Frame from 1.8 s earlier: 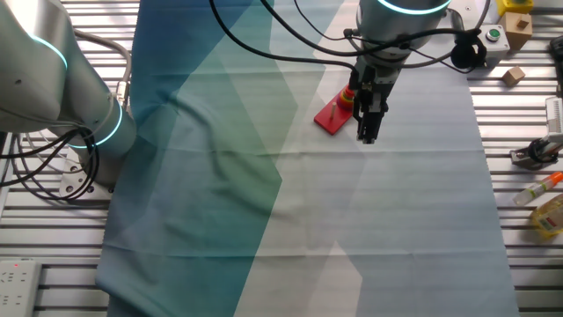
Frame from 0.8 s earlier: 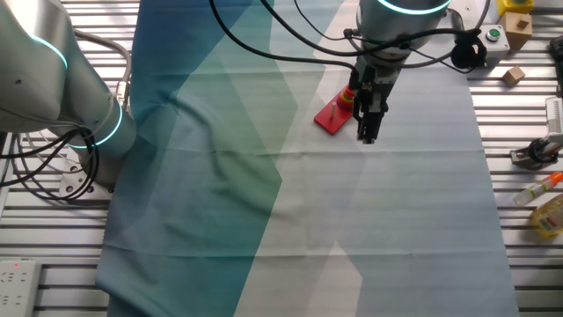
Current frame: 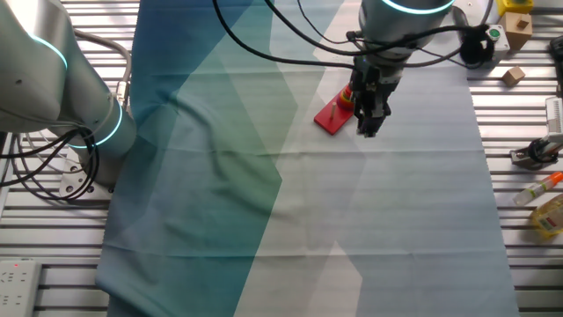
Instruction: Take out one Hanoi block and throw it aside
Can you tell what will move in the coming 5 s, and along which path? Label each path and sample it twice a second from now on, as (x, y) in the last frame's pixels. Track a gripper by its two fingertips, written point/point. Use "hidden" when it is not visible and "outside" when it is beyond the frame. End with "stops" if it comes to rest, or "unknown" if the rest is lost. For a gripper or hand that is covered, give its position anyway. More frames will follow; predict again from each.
gripper: (355, 99)/(363, 132) (356, 112)/(361, 123) (358, 117)/(358, 117) (359, 115)/(359, 115) (370, 102)/(370, 102) stops

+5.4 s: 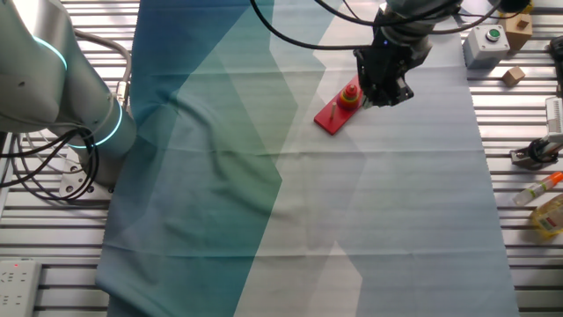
gripper: (367, 105)/(367, 105) (368, 105)/(368, 105) (368, 103)/(368, 103) (367, 87)/(367, 87) (363, 70)/(363, 70) (361, 65)/(363, 69) (357, 63)/(366, 78) (355, 66)/(364, 80) (352, 69)/(360, 83) (349, 73)/(357, 87) (348, 76)/(355, 89)

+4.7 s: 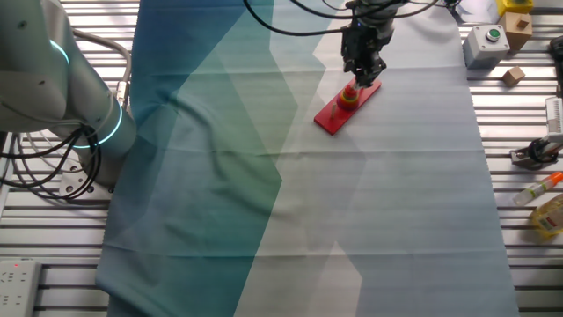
gripper: (349, 74)/(357, 88) (348, 79)/(353, 89) (349, 81)/(353, 88) (347, 80)/(354, 93) (347, 80)/(354, 93) (348, 83)/(353, 91) stops

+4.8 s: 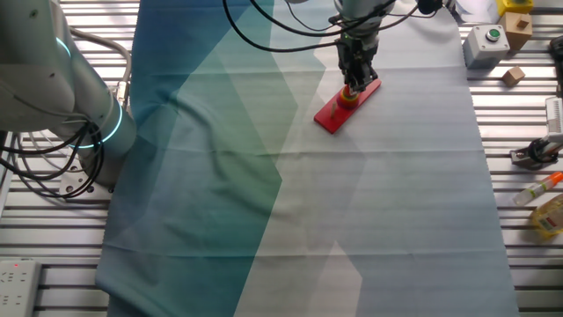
small red Hanoi ring: (351, 89) (353, 88) (355, 86) (356, 84) (357, 83) (361, 86) (367, 95) (372, 104) (376, 110) stops
gripper: (350, 85)/(353, 92) (351, 84)/(355, 91) (353, 83)/(356, 89) (354, 81)/(358, 88) (356, 79)/(360, 85) (360, 84)/(364, 91) (368, 92)/(372, 99) (372, 100)/(377, 107) (376, 107)/(381, 114) stops

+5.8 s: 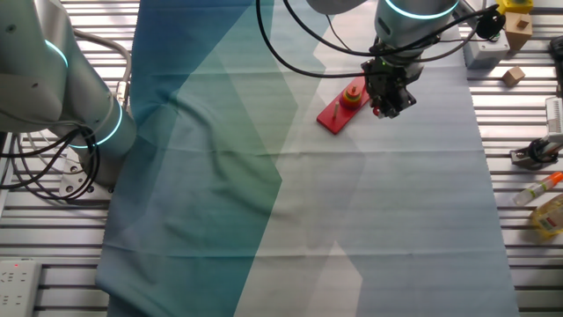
small red Hanoi ring: (377, 112) (377, 111) (377, 110) (375, 108) (374, 97) (372, 83) (367, 69) (363, 61) (366, 60) (368, 61) (365, 58)
gripper: (376, 108)/(382, 114) (376, 108)/(381, 114) (376, 108)/(381, 114) (374, 103)/(379, 110) (375, 94)/(379, 100) (372, 78)/(376, 84) (366, 64)/(369, 71) (361, 55)/(363, 62) (362, 54)/(364, 61) (367, 58)/(369, 64) (362, 51)/(363, 58)

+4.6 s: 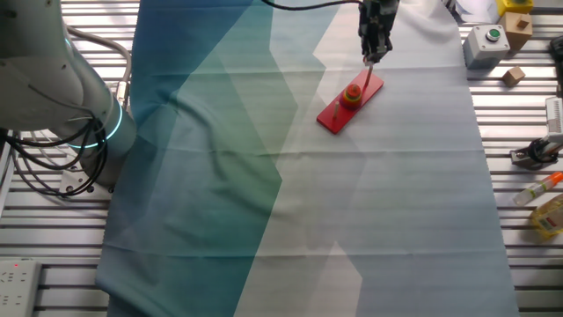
small red Hanoi ring: (369, 62) (363, 56) (357, 56) (354, 57) (353, 59) (352, 59) (352, 59) (352, 59) (349, 60) (345, 62) (342, 63)
gripper: (366, 56)/(368, 62) (360, 50)/(361, 57) (353, 53)/(355, 59) (351, 55)/(353, 61) (351, 55)/(352, 61) (351, 55)/(352, 61) (351, 55)/(353, 61) (351, 55)/(353, 61) (350, 53)/(353, 63) (351, 51)/(355, 63) (358, 42)/(362, 55)

